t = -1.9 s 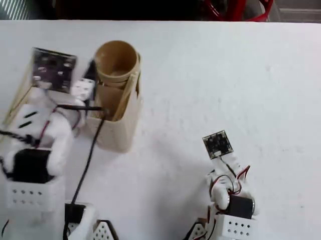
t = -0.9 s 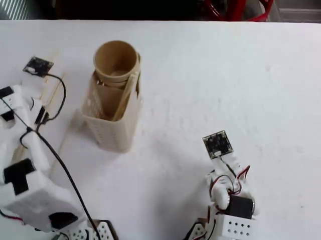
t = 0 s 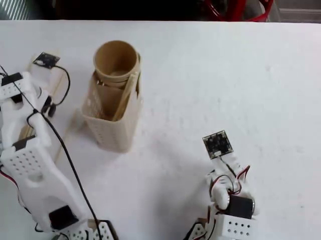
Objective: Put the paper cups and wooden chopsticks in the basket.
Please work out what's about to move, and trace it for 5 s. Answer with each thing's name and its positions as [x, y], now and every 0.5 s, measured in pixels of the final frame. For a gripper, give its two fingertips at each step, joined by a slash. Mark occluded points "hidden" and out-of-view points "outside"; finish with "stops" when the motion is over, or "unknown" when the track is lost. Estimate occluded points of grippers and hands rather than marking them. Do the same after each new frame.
wooden chopstick: [37, 106] [37, 106] [38, 106] [39, 106] [33, 103] [54, 94] [84, 82] [100, 89] [97, 107] [97, 103] [97, 103]
wooden chopstick: [47, 108] [48, 108] [48, 108] [51, 110] [53, 114] hidden hidden hidden [53, 114] stops
left gripper: [40, 110]/[51, 116] [40, 109]/[50, 115] [40, 111]/[49, 117] [43, 113]/[47, 116] [30, 109]/[33, 111] [47, 90]/[54, 92] [74, 68]/[86, 70] [75, 57]/[89, 58] [31, 70]/[44, 69] [10, 96]/[20, 98] [28, 117]/[39, 124]

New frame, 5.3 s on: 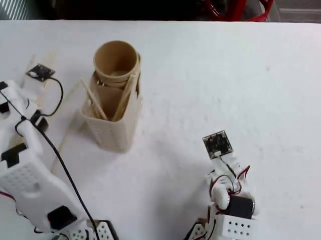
wooden chopstick: [54, 113] [49, 104] [43, 96] [52, 81] [84, 58] [107, 45] [115, 68] [120, 100] stops
left gripper: [33, 124]/[43, 131] [34, 114]/[41, 120] [35, 105]/[40, 108] [48, 88]/[51, 89] [80, 72]/[85, 73] [102, 65]/[106, 66] [89, 64]/[98, 66] [60, 77]/[75, 79] [36, 130]/[50, 132] [52, 152]/[64, 157] [52, 152]/[63, 158]

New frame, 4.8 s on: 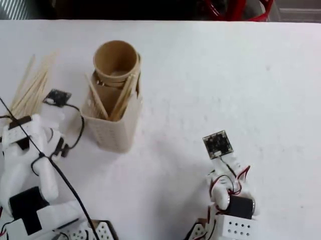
wooden chopstick: [62, 145] [59, 145] [57, 146] [47, 144] [33, 132] [41, 82] [77, 54] [90, 73] [94, 105] [93, 106] [93, 108]
left gripper: [53, 151]/[64, 156] [51, 155]/[61, 161] [52, 157]/[61, 163] [43, 154]/[48, 157] [29, 141]/[32, 142] [39, 97]/[44, 97] [76, 59]/[82, 60] [88, 63]/[98, 64] [81, 77]/[96, 79] [60, 99]/[73, 102] [38, 121]/[50, 124]

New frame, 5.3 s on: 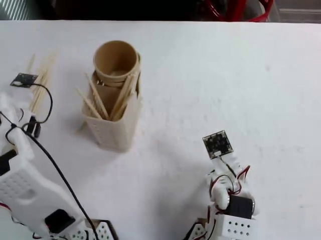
left gripper: [25, 134]/[36, 137] [34, 145]/[44, 148] [43, 156]/[53, 159] [51, 165]/[59, 167] [53, 166]/[60, 167] [55, 166]/[60, 168] stops

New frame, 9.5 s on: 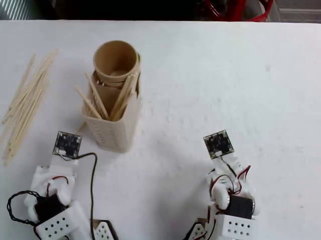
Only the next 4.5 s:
left gripper: [57, 167]/[61, 168] [57, 167]/[61, 168] [57, 167]/[61, 168] [57, 167]/[61, 168] [57, 167]/[61, 168] [54, 168]/[58, 169] [50, 169]/[54, 170] [46, 171]/[50, 171] [36, 155]/[44, 158] [25, 136]/[37, 140]

